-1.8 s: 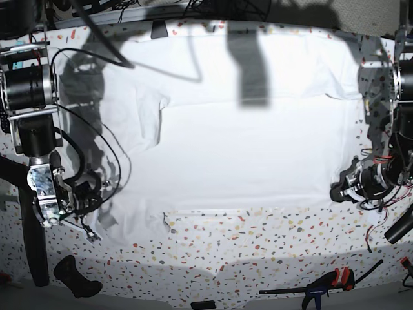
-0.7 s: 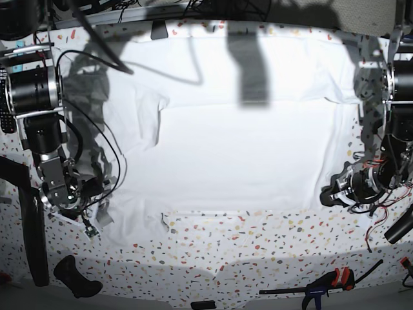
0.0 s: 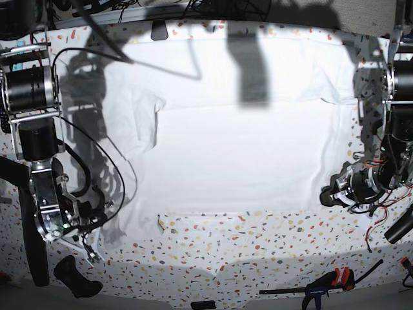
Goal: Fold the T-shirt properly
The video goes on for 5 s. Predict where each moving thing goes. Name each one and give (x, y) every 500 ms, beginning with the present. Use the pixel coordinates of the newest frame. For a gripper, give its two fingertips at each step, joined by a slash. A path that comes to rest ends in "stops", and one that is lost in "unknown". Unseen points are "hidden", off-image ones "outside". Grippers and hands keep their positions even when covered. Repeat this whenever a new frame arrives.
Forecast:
white T-shirt: (199, 131) (200, 130) (201, 128) (204, 117) (203, 106) (202, 103) stops
robot's left gripper: (319, 200)/(318, 200) (323, 206)/(323, 206) (321, 178)/(320, 178) (343, 161)/(342, 161) (342, 142)/(341, 141) (346, 137)/(345, 136) (363, 132)/(354, 128) (393, 147)/(383, 146) (340, 160)/(329, 155) (319, 143)/(309, 138) (319, 143)/(309, 137)
robot's right gripper: (100, 231)/(99, 232) (94, 220)/(93, 221) (82, 199)/(82, 199) (87, 195)/(86, 195) (65, 152)/(65, 153) (76, 140)/(76, 141) (84, 129)/(74, 142) (133, 151)/(123, 167) (143, 155)/(130, 167) (68, 217)/(57, 217) (83, 201)/(68, 198)

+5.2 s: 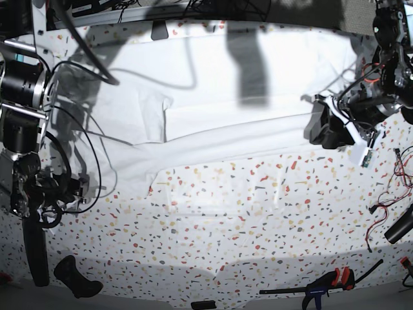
white T-shirt: (201, 102) (201, 102) (201, 102) (201, 102) (201, 102) (201, 101) (201, 97) (199, 92) (196, 87) (192, 83) (192, 83)
robot's left gripper: (319, 143)/(309, 137) (319, 143)/(309, 137) (319, 143)/(309, 137) (319, 143)/(308, 137) (320, 143)/(309, 137) (320, 142)/(309, 137) (320, 143)/(309, 137) (320, 143)/(309, 137) (320, 143)/(309, 137) (330, 145)/(319, 140) (332, 147)/(313, 136)
robot's right gripper: (83, 202)/(68, 198) (85, 199)/(71, 195) (80, 197)/(80, 196) (92, 202)/(92, 202) (110, 190)/(110, 190) (117, 192)/(116, 193) (111, 122)/(110, 123) (59, 96)/(58, 97) (45, 91)/(45, 91) (41, 94)/(40, 94) (73, 84)/(73, 84)

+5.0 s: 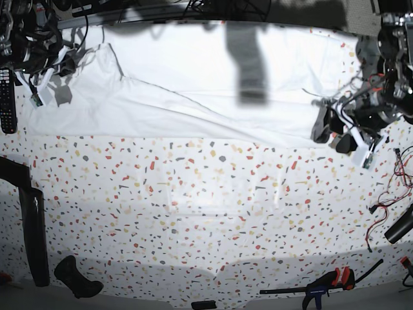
robot's left gripper: (332, 147)/(313, 136) (322, 137)/(305, 130) (315, 136)/(310, 133) (306, 130)/(305, 130) (324, 95)/(323, 94) (339, 96)/(338, 95) (339, 93)/(338, 93) (344, 96)/(337, 90) (358, 117)/(350, 114) (328, 130)/(320, 126) (315, 127)/(308, 122)
robot's right gripper: (73, 84)/(73, 84) (73, 83)/(72, 84) (73, 83)/(72, 84) (72, 83)/(72, 84) (72, 83)/(71, 83) (37, 112)/(37, 112) (34, 110)/(33, 110) (34, 110)/(33, 110) (38, 113)/(38, 113) (38, 98)/(37, 98) (8, 123)/outside

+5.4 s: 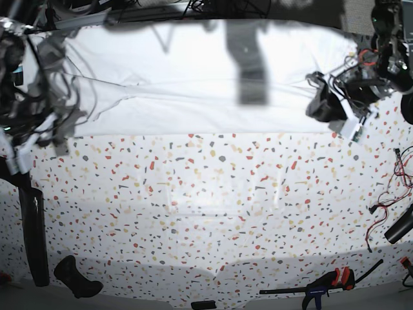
white T-shirt: (194, 79) (192, 82) (192, 85) (195, 98) (199, 116) (205, 123) (211, 128) (213, 127) stops
robot's left gripper: (314, 116)/(307, 111) (304, 77)/(298, 74) (308, 89)/(301, 86) (308, 114)/(303, 112) (292, 149)/(288, 146) (338, 154)/(333, 152) (337, 154)/(332, 152) (355, 185)/(342, 176) (352, 166)/(338, 159) (350, 157)/(340, 152) (349, 162)/(339, 158)
robot's right gripper: (61, 157)/(48, 161) (95, 114)/(83, 118) (103, 116)/(91, 118) (106, 122)/(94, 125) (105, 129)/(93, 131) (117, 152)/(105, 153) (119, 155)/(106, 158) (112, 184)/(98, 189) stops

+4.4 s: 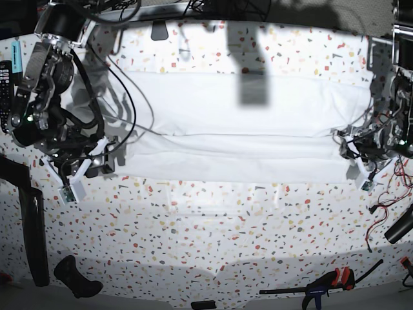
robot's left gripper: (352, 156)/(341, 152) (349, 161)/(339, 157) (336, 165)/(326, 161) (338, 163)/(331, 159) (335, 162)/(334, 162) (342, 166)/(341, 165) (333, 150)/(332, 148) (354, 149)/(352, 148) (348, 126)/(347, 125) (347, 116)/(346, 115) (347, 116)/(346, 115)
robot's right gripper: (112, 183)/(98, 188) (112, 183)/(98, 188) (112, 183)/(98, 188) (112, 182)/(98, 187) (112, 182)/(98, 187) (112, 182)/(97, 187) (112, 181)/(97, 186) (100, 178)/(86, 183) (86, 179)/(72, 184) (132, 187)/(118, 192) (141, 146)/(129, 154)

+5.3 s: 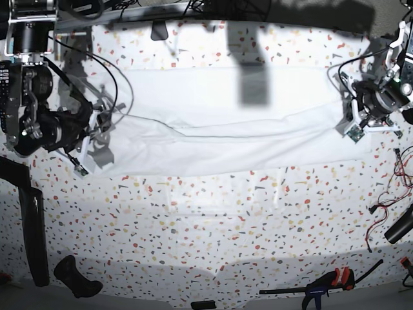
white T-shirt: (215, 120) (215, 120) (215, 119) (215, 119) (216, 115) (217, 108) (218, 105) (219, 105) (220, 105) (221, 121) (200, 133)
robot's left gripper: (350, 119)/(349, 118) (350, 119)/(349, 118) (350, 119)/(349, 118) (350, 119)/(349, 118) (350, 119)/(349, 118) (364, 144)/(363, 143) (362, 133)/(361, 132) (388, 150)/(367, 138) (337, 119)/(315, 106) (339, 116)/(318, 106) (315, 128)/(294, 117)
robot's right gripper: (111, 138)/(100, 146) (174, 192)/(163, 201) (202, 164)/(190, 171) (191, 155)/(179, 162) (187, 115)/(177, 126) (182, 104)/(172, 119) (181, 75)/(171, 89) (201, 91)/(190, 107) (188, 110)/(176, 121) (181, 128)/(168, 135) (132, 140)/(118, 144)

